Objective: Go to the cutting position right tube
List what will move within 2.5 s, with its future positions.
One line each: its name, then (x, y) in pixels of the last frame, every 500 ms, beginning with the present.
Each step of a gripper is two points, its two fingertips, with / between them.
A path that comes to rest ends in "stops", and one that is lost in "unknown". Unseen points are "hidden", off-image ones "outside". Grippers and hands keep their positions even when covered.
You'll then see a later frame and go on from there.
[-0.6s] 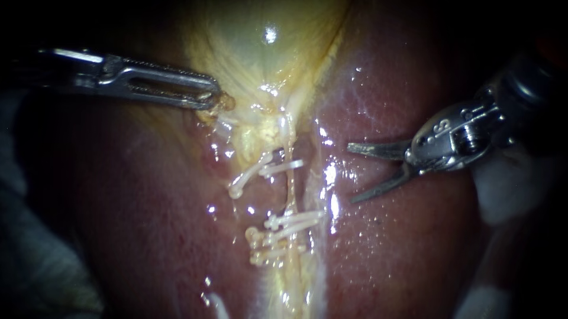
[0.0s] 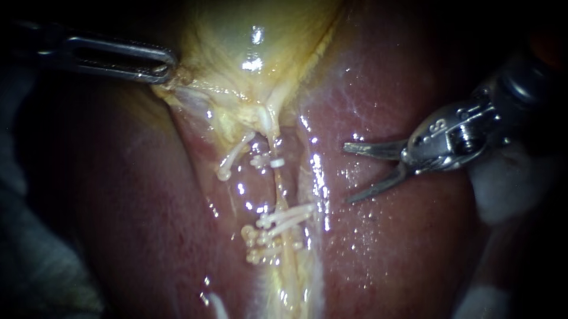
right gripper: (343, 147)/(347, 202) (302, 166)/(300, 213) (285, 173)/(274, 216) (251, 182)/(247, 222) (226, 189)/(233, 228) (218, 193)/(229, 232)

